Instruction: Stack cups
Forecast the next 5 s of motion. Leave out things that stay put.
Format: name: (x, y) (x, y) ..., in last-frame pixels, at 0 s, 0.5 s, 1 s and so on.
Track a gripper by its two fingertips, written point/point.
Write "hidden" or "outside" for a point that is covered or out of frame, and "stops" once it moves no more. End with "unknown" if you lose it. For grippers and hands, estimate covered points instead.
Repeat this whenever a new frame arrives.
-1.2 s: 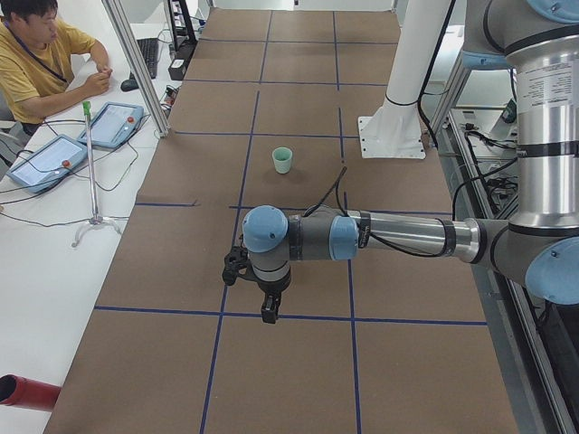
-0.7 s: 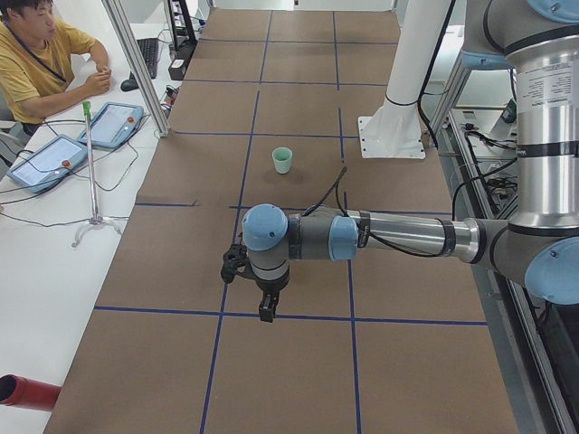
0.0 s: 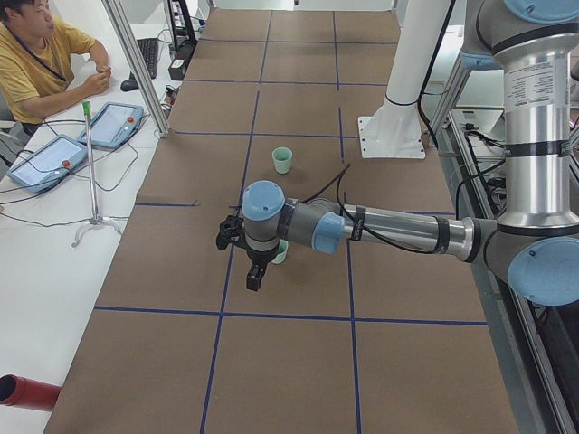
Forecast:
light green cup: (277, 250) (277, 250) (277, 250) (277, 250) (274, 250) (271, 231) (269, 210) (272, 183) (276, 155) (279, 150) (282, 156)
black gripper: (252, 290)/(257, 283) (261, 277)/(265, 270) (268, 270)/(271, 262) (271, 270)/(273, 262) (273, 263)/(274, 260) (270, 241)/(271, 237) (268, 217)/(269, 213) (273, 187)/(275, 183) (278, 157)/(281, 154) (281, 148)/(285, 144) (283, 150)/(288, 145)

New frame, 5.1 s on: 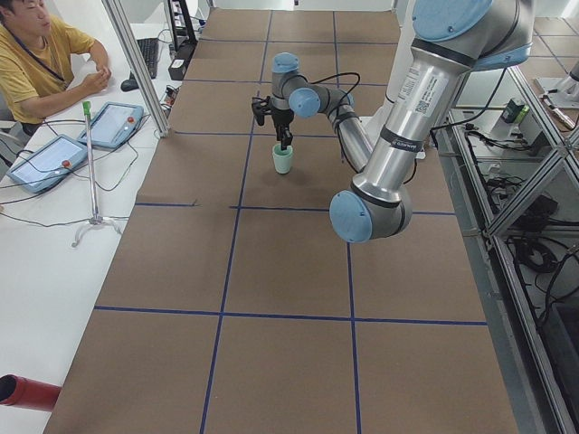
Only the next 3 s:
black gripper: (283, 150)/(289, 145) (282, 154)/(287, 149) (276, 216)/(281, 210) (269, 282)/(274, 276) (264, 333)/(271, 327) (269, 338)/(275, 332) (273, 344)/(279, 336)

